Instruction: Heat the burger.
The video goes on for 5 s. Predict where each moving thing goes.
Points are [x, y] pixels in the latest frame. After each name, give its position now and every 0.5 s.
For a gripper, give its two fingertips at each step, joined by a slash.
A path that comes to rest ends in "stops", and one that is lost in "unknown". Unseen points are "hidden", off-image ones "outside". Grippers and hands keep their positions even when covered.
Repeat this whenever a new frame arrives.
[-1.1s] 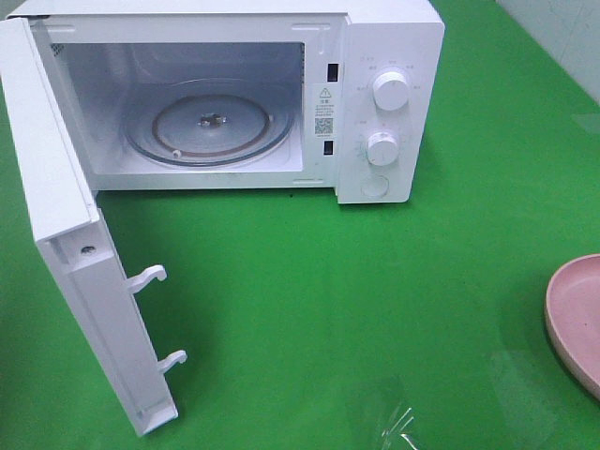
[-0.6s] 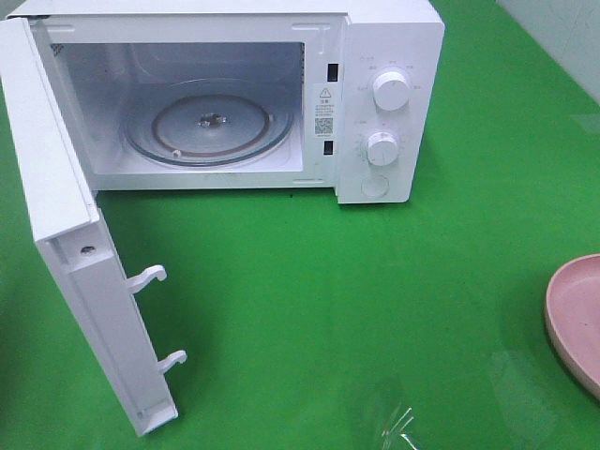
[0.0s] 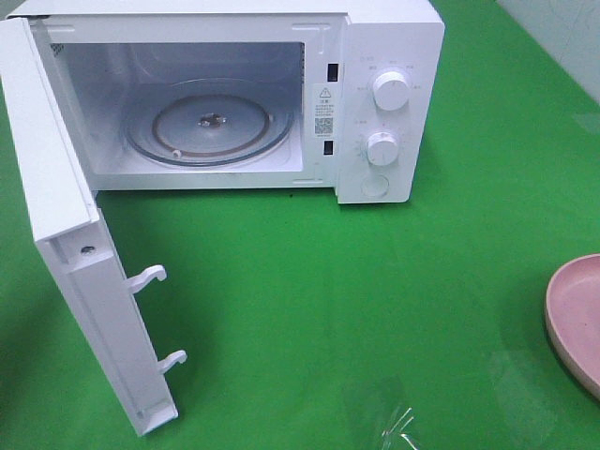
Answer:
white microwave door: [75, 208] [84, 205] [143, 180] [171, 158] [185, 138] [188, 125] [189, 121] stops
black robot gripper: outside [31, 238]/[41, 166] [113, 275]/[120, 203] [189, 237]/[182, 179] [235, 172]/[219, 121] [268, 134]/[248, 90] [286, 131]/[263, 93] [301, 136]/[275, 104] [299, 162]/[275, 133] [232, 268]/[223, 233] [97, 286]/[87, 234]

